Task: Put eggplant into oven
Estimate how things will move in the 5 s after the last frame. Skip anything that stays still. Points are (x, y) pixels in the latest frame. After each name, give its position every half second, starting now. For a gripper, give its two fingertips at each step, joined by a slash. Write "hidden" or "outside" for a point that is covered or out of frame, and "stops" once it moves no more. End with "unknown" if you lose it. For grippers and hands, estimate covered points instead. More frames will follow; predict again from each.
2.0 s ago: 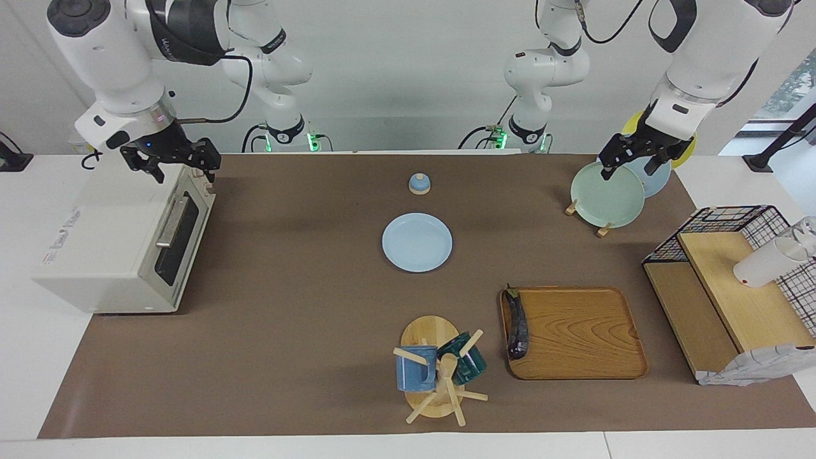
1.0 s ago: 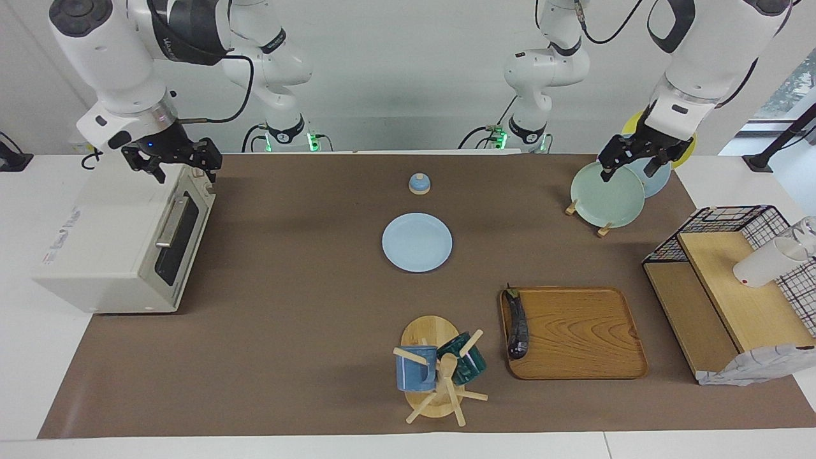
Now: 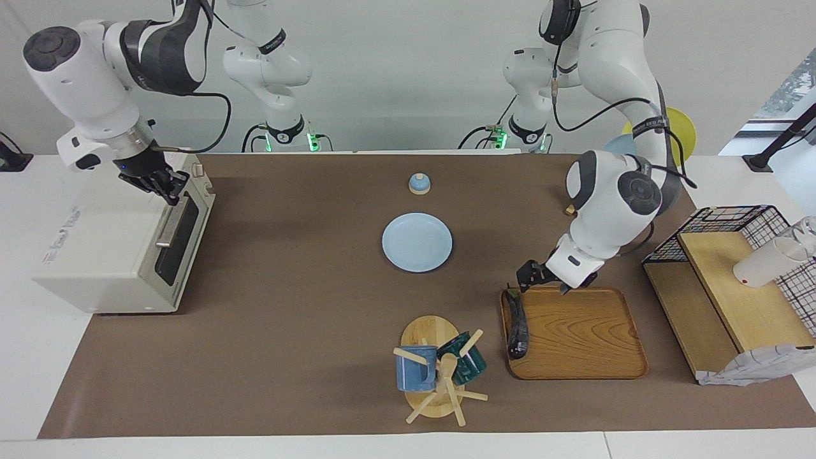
dark purple eggplant: (518, 325) (518, 325) (518, 325) (518, 325) (518, 325) (520, 319) (514, 291) (471, 233) (441, 222) (418, 234) (417, 238)
oven door with glass window: (179, 240) (179, 240) (179, 240) (184, 241) (207, 249) (215, 254) (221, 258) stops
robot's left gripper: (519, 298)/(555, 300) (511, 317)/(547, 320) (506, 318)/(541, 321) (506, 319)/(538, 322) (512, 322)/(529, 323) (518, 322)/(528, 323) (525, 280)/(536, 281) (469, 212)/(480, 213) (418, 220)/(428, 220) (412, 233)/(421, 232) (410, 233)/(434, 232)
robot's right gripper: (175, 204)/(176, 204) (172, 214)/(172, 214) (171, 218)/(172, 218) (197, 224)/(197, 224) (240, 254)/(241, 254) (254, 266)/(255, 266) (257, 271)/(257, 271) (278, 272)/(281, 272) (277, 271)/(292, 273) (290, 266)/(312, 268) (289, 266)/(314, 268)

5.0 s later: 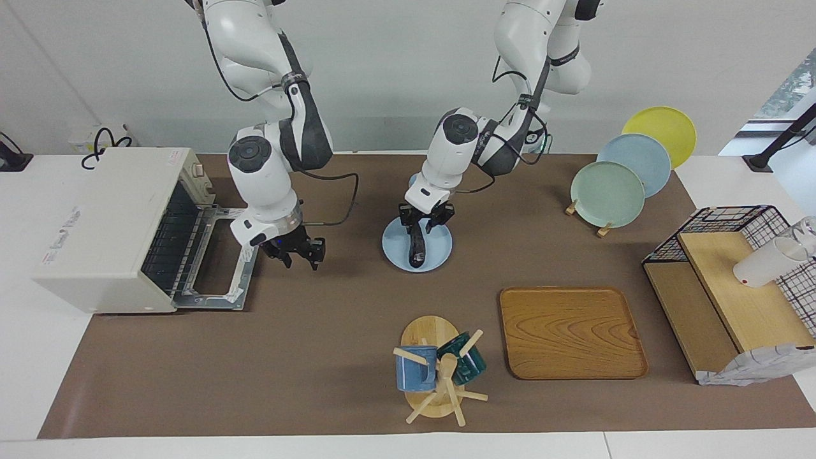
dark purple eggplant: (417, 238) (423, 238) (422, 238) (424, 236) (429, 232) (419, 231) (384, 236) (290, 249) (181, 254) (165, 247) (167, 246)
light blue plate: (417, 242) (417, 242) (417, 242) (417, 242) (417, 242) (410, 243) (377, 248) (289, 260) (204, 255) (184, 247) (183, 247)
robot's left gripper: (410, 233)/(434, 232) (493, 226)/(529, 228) (572, 214)/(612, 213) (593, 193)/(633, 193) (586, 183)/(626, 182) (581, 171)/(622, 171) (583, 172)/(624, 172) (587, 176)/(628, 176) (591, 176)/(633, 176) stops
robot's right gripper: (289, 266)/(314, 268) (330, 251)/(367, 250) (423, 238)/(458, 237) (441, 248)/(466, 246) (442, 243)/(466, 242) (444, 245)/(451, 244) (423, 243)/(424, 243) (322, 258)/(323, 258) (234, 247)/(236, 247) (220, 239)/(221, 239) (215, 238)/(227, 238)

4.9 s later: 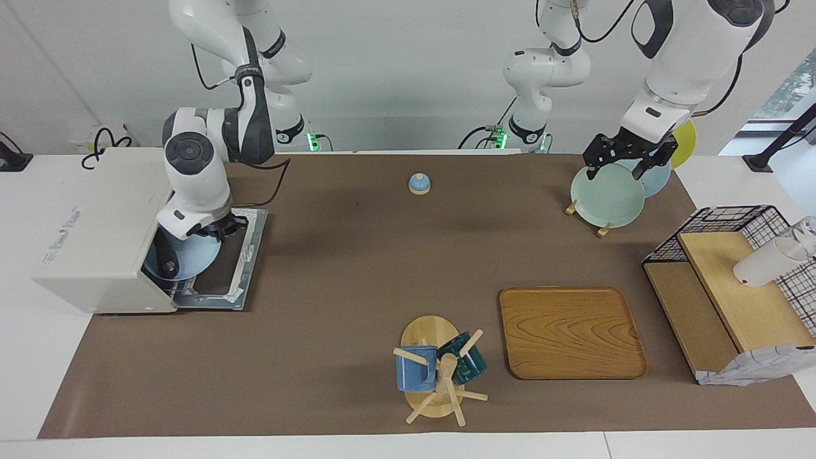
dark purple eggplant: (165, 247) (185, 239) (186, 238) (186, 238) (184, 238) (172, 238) (158, 244) hidden hidden hidden hidden
light blue plate: (184, 247) (180, 245) (180, 245) (180, 245) (177, 244) (165, 243) (153, 245) stops
oven door with glass window: (222, 258) (222, 258) (222, 258) (222, 258) (219, 256) (205, 249) (185, 241) stops
robot's right gripper: (216, 238)/(224, 238) (240, 233)/(261, 232) (276, 251)/(276, 251) (260, 257)/(261, 257) (259, 257)/(259, 257) (229, 237)/(229, 237) (180, 220)/(180, 220) (167, 194)/(187, 194) (164, 191)/(211, 188) (168, 187)/(215, 184) (161, 186)/(208, 184)

